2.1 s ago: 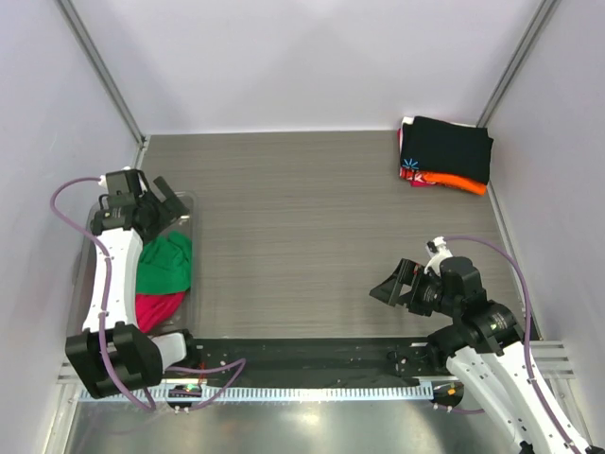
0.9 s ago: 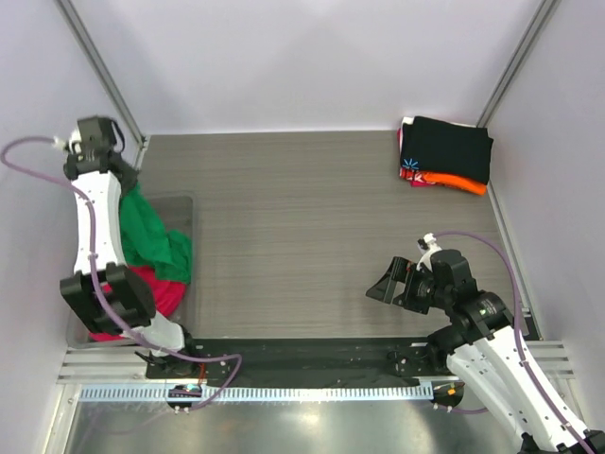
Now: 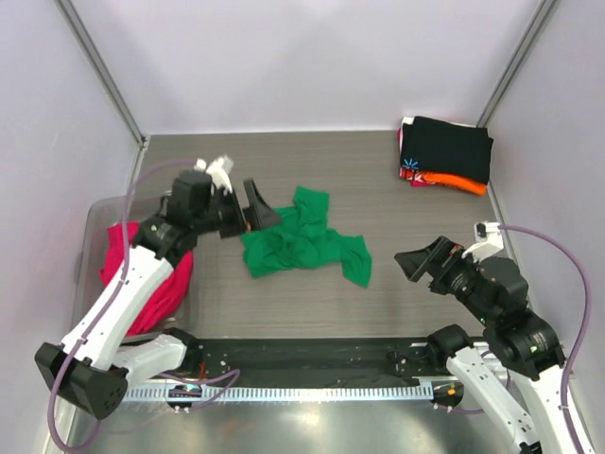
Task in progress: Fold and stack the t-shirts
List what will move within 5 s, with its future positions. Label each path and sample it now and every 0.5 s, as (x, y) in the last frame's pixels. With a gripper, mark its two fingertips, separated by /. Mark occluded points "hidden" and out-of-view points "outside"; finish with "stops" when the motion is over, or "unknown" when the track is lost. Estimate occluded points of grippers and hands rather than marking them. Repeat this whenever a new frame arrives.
green t-shirt: (302, 238) (302, 238) (302, 238) (302, 237) (286, 236) (269, 250) (268, 253) (268, 253) (268, 253) (270, 218) (306, 207)
robot's left gripper: (253, 225)/(280, 218) (297, 248)/(327, 253) (358, 269)/(385, 287) (365, 273)/(366, 273) (274, 250)/(275, 250) (188, 265)/(188, 265) (184, 272)/(184, 272) (183, 272)/(183, 272) (183, 272)/(183, 272) (189, 229)/(189, 229) (169, 151)/(170, 151)
robot's right gripper: (396, 254)/(422, 262) (391, 262)/(418, 278) (428, 255)/(455, 275) (429, 264)/(456, 284) (402, 242)/(431, 259) (322, 221)/(351, 229) (295, 195)/(319, 197) (308, 206)/(320, 206) (317, 205)/(317, 205) (346, 150)/(346, 150) (440, 141)/(440, 141)

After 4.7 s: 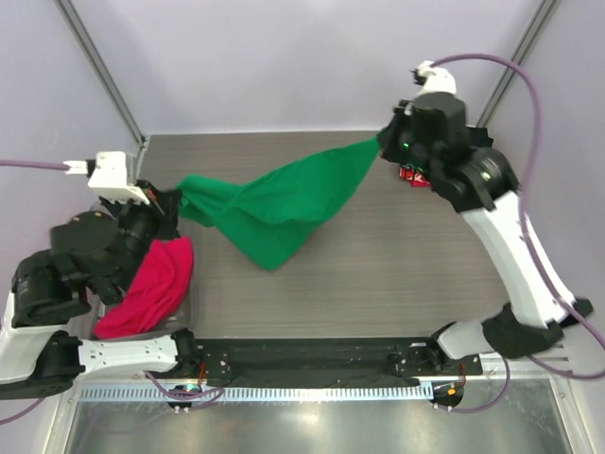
green t-shirt: (283, 200) (326, 214) (331, 242) (351, 262) (331, 258) (332, 259) (332, 254) stops
robot's left gripper: (183, 189)/(183, 189) (176, 138)/(176, 138) (158, 125)/(159, 125) (276, 104)/(276, 105) (255, 166)/(283, 169) (248, 203)/(276, 200) (262, 202)/(287, 198) (240, 197)/(269, 193) (239, 288)/(267, 283) (243, 337)/(261, 332) (250, 342)/(264, 337)
robot's right gripper: (383, 136)/(383, 136) (511, 156)/(511, 156) outside (438, 124)/(438, 124) (405, 166)/(439, 172) (371, 214)/(401, 223) (356, 209)/(384, 217) (359, 194)/(388, 201) (393, 225)/(425, 238) (391, 260)/(419, 277) (394, 262)/(422, 281)

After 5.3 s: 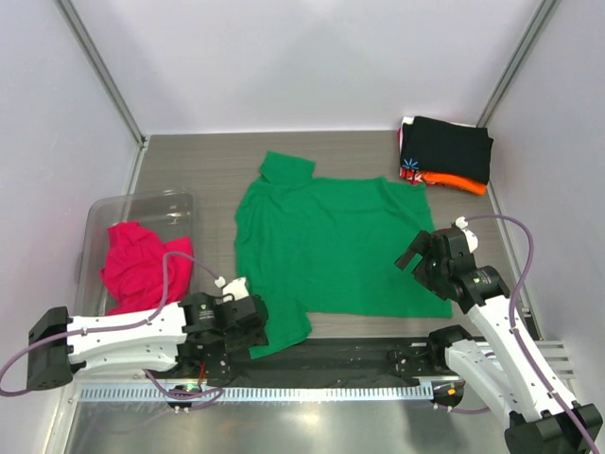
green t-shirt: (331, 251) (331, 251) (331, 250) (329, 246) (327, 244) (331, 246) (331, 246) (332, 244) (333, 236) (331, 222) (331, 220)
robot's left gripper: (249, 346)/(266, 341) (249, 354)/(259, 352) (261, 337)/(262, 337) (262, 328)/(262, 328) (264, 326)/(264, 326) (267, 327)/(267, 327) (267, 327)/(267, 327) (269, 316)/(269, 316) (258, 271)/(259, 271) (255, 215)/(255, 215) (250, 194)/(264, 192)
robot's right gripper: (397, 262)/(425, 282) (400, 263)/(427, 284) (415, 273)/(437, 301) (404, 274)/(425, 295) (407, 241)/(427, 255) (427, 281)/(441, 299) (424, 290)/(430, 299) (425, 288)/(425, 288) (422, 266)/(422, 266) (414, 233)/(414, 233) (406, 210)/(429, 229)

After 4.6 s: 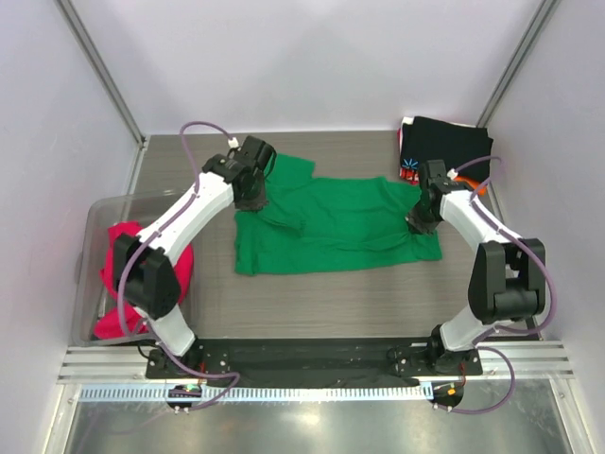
green t-shirt: (331, 221) (331, 220) (331, 219) (331, 219) (330, 211) (330, 223) (332, 238) stops
robot's left gripper: (255, 209)/(256, 209) (240, 202)/(264, 198) (228, 258)/(250, 249) (234, 265)/(250, 255) (241, 255)/(241, 255) (228, 221)/(228, 221) (229, 272)/(231, 271) (226, 293)/(247, 278) (235, 218)/(262, 207) (268, 168)/(287, 162) (288, 166)/(291, 165)
robot's right gripper: (414, 231)/(414, 231) (414, 206)/(438, 226) (420, 254)/(438, 270) (424, 249)/(437, 262) (433, 252)/(434, 253) (446, 230)/(447, 231) (438, 277)/(439, 279) (435, 263)/(448, 291) (431, 232)/(449, 258) (419, 236)/(441, 258) (418, 240)/(440, 262)

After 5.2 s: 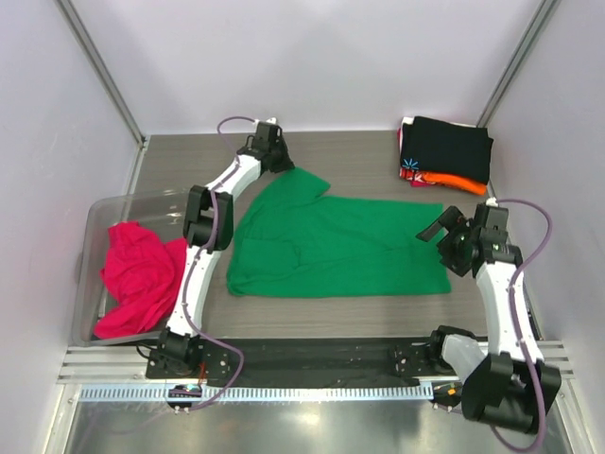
green t-shirt: (334, 243) (334, 243) (334, 243) (334, 243) (336, 241) (337, 243) (341, 253) (338, 260) stops
robot's left gripper: (293, 167)/(293, 167) (288, 167)/(288, 167) (289, 168)/(289, 167) (289, 168)/(289, 168) (282, 171)/(282, 171) (272, 180)/(273, 179) (258, 212)/(258, 212) (250, 243)/(250, 243) (238, 279)/(250, 274) (241, 282)/(255, 274) (256, 262)/(266, 257)
robot's right gripper: (419, 236)/(441, 259) (436, 197)/(453, 212) (439, 200)/(449, 208) (439, 203)/(439, 204) (442, 189)/(442, 189) (440, 199)/(440, 199) (448, 203)/(448, 203) (452, 216)/(452, 216) (446, 220)/(468, 244) (397, 206)/(421, 223) (392, 235)/(417, 251)

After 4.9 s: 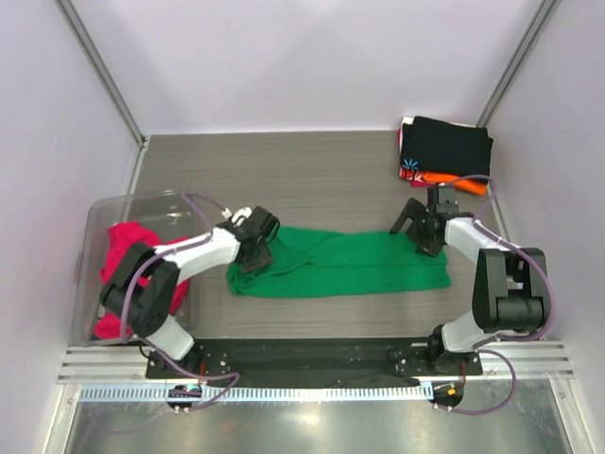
green t-shirt: (336, 262) (325, 244) (309, 256) (309, 256) (309, 256) (309, 256) (308, 256) (306, 256) (306, 238) (306, 224) (307, 219)
robot's left gripper: (254, 268)/(265, 263) (275, 196)/(284, 192) (302, 166)/(331, 161) (248, 200)/(280, 194) (249, 306)/(274, 301) (261, 335)/(283, 331) (280, 343)/(282, 343) (268, 340)/(269, 340) (273, 295)/(273, 295) (269, 233)/(269, 233) (276, 209)/(277, 209)
robot's right gripper: (392, 234)/(417, 250) (346, 271)/(369, 288) (312, 261)/(341, 272) (320, 245)/(351, 252) (334, 304)/(361, 307) (338, 340)/(347, 341) (339, 339)/(340, 339) (341, 339)/(341, 339) (326, 294)/(326, 294) (333, 239)/(333, 239) (336, 219)/(337, 219)

